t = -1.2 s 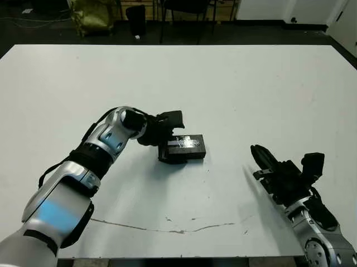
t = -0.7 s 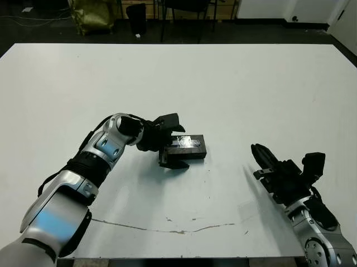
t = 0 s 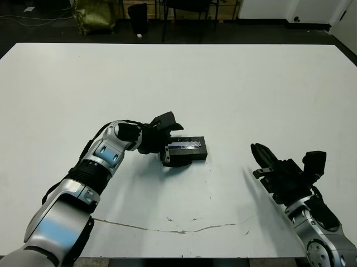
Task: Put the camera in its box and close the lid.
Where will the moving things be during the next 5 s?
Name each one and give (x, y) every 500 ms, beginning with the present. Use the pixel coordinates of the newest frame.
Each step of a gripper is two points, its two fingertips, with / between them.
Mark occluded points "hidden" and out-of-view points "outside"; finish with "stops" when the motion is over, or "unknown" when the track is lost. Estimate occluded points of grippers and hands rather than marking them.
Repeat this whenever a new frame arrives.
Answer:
left gripper: (192, 162)/(184, 129) (192, 162)/(183, 131) (176, 166)/(168, 135) (165, 166)/(155, 136) (127, 185)/(122, 151) (129, 148)/(119, 128) (161, 114)/(153, 108) (187, 120)/(182, 118) (184, 129)/(179, 127) (183, 129)/(178, 127) (173, 114)/(169, 114)

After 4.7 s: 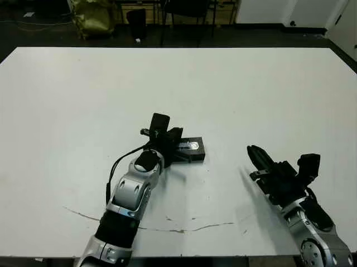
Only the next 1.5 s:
left gripper: (183, 129)/(178, 127) (167, 105)/(163, 106) (121, 117)/(117, 119) (93, 125)/(90, 127)
right gripper: (247, 146)/(252, 145) (252, 141)/(257, 140) (262, 132)/(267, 131) (267, 126)/(272, 126)

